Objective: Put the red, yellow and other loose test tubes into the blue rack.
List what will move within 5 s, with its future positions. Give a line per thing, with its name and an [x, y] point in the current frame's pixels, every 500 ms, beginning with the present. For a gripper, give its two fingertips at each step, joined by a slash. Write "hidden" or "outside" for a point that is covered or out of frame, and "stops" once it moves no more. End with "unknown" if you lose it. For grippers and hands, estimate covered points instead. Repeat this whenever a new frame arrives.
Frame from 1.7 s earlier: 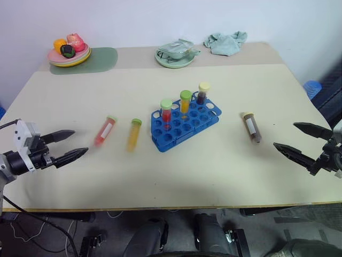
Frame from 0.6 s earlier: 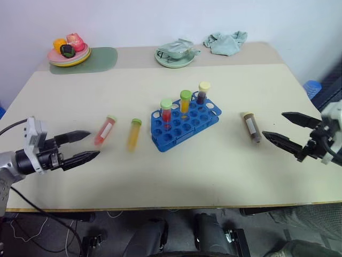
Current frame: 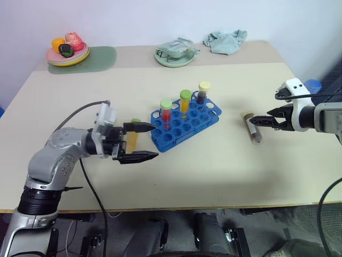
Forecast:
brown test tube with cream cap: [252, 127] [255, 127] [258, 127] [242, 114] [214, 94] [207, 94] [210, 99] [211, 105] stops
left gripper: [157, 127]/[159, 154] [164, 127]/[168, 154] [171, 127]/[177, 153] [165, 124]/[173, 149] [145, 115]/[157, 136] [134, 105]/[150, 123] [130, 101]/[147, 118] [103, 101]/[126, 108] [95, 104]/[119, 109] [108, 111]/[130, 118] [118, 118]/[136, 124]
right gripper: [267, 112]/[249, 120] [262, 115]/[249, 122] [257, 117]/[248, 123] [242, 104]/[232, 109] [220, 84]/[206, 87] [213, 84]/[199, 85] [217, 90]/[204, 90] [224, 84]/[206, 95] [225, 94]/[213, 118] [223, 109]/[218, 137] [223, 113]/[219, 142]

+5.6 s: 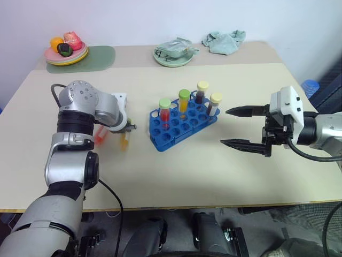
yellow test tube with green cap: [126, 134] [136, 127] [162, 113] [193, 101] [200, 106] [203, 107] [200, 113] [198, 117] stops
red test tube with pale green cap: [165, 114] [167, 114] [168, 114] hidden [168, 114] [168, 114] [167, 113] [141, 105] [124, 104] [123, 107] [123, 107]
left gripper: [122, 126]/[130, 127] [135, 118]/[143, 124] [162, 104]/[171, 112] [192, 93]/[202, 99] [199, 98]/[209, 105] [202, 101]/[210, 109] [200, 96]/[213, 109] [158, 52]/[179, 59] [138, 37]/[161, 40] [124, 56]/[147, 55] [115, 78]/[139, 80]
right gripper: [225, 112]/[220, 141] [225, 112]/[219, 140] [230, 115]/[220, 141] [241, 122]/[224, 146] [251, 129]/[230, 149] [256, 132]/[234, 150] [256, 132]/[234, 150] [248, 126]/[228, 146] [239, 125]/[222, 144] stops

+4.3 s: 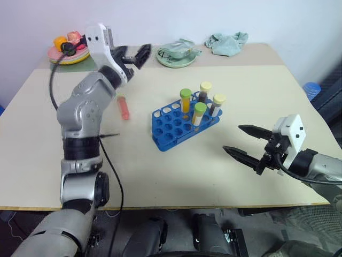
red test tube with pale green cap: [123, 107] [123, 107] [123, 107] [123, 107] [123, 108] [124, 111] [124, 112] [124, 109] [126, 106] [119, 126] [118, 132]
left gripper: [127, 47]/[151, 44] [118, 69]/[142, 70] [110, 92]/[134, 95] [113, 97]/[132, 100] [117, 103]/[129, 103] [115, 110]/[132, 111] [116, 112]/[133, 113] [119, 107]/[130, 107] [121, 103]/[132, 105] [114, 121]/[126, 124] [108, 126]/[129, 131]

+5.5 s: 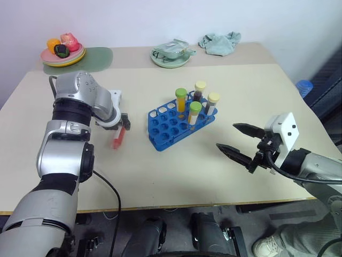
red test tube with pale green cap: [119, 133] [119, 133] [134, 110] [158, 72] [171, 88] [173, 99] [171, 101] [169, 103] [169, 105] [166, 111] [167, 110]
left gripper: [107, 124]/[129, 128] [112, 127]/[127, 129] [130, 102]/[141, 104] [155, 61]/[166, 63] [169, 78]/[179, 82] [172, 89]/[181, 94] [169, 91]/[179, 97] [167, 93]/[177, 99] [168, 94]/[179, 101] [154, 84]/[170, 94] [89, 72]/[112, 74]
right gripper: [232, 125]/[216, 144] [235, 131]/[219, 150] [236, 131]/[220, 149] [237, 126]/[219, 143] [238, 130]/[217, 147] [240, 133]/[218, 149] [241, 134]/[220, 150] [243, 135]/[221, 151] [243, 134]/[222, 151] [242, 131]/[221, 148] [232, 130]/[214, 148]

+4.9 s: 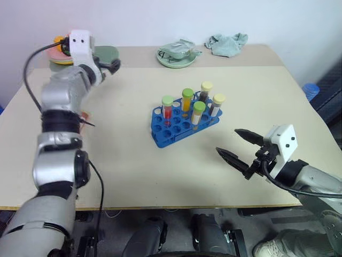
red test tube with pale green cap: [80, 125] [76, 125] [76, 125] [77, 125] [80, 126] [112, 118] [148, 109] [172, 107] [179, 114] stops
left gripper: [97, 60]/[119, 62] [65, 108]/[88, 113] [65, 118]/[86, 124] [70, 119]/[88, 124] [76, 120]/[87, 123] [109, 111]/[119, 117] [145, 100]/[155, 109] [169, 99]/[180, 108] [176, 106]/[186, 113] [179, 107]/[188, 115] [177, 108]/[187, 116]
right gripper: [234, 130]/[216, 148] [226, 130]/[209, 148] [222, 125]/[205, 144] [222, 126]/[205, 144] [223, 127]/[206, 146] [227, 131]/[209, 148] [231, 134]/[213, 152] [238, 140]/[219, 157] [243, 144]/[222, 160] [244, 143]/[223, 159] [244, 141]/[222, 157]

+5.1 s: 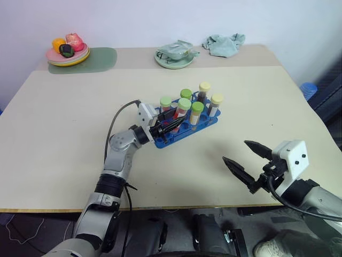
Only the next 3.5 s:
red test tube with pale green cap: [180, 116] [183, 114] [183, 114] [179, 115] [177, 116] [178, 117] [175, 121] [173, 125]
left gripper: [177, 108]/[187, 116] [182, 106]/[190, 114] [180, 107]/[189, 115] [176, 108]/[185, 115] [174, 109]/[184, 116] [175, 110]/[184, 117] [170, 114]/[181, 123] [164, 108]/[178, 126]

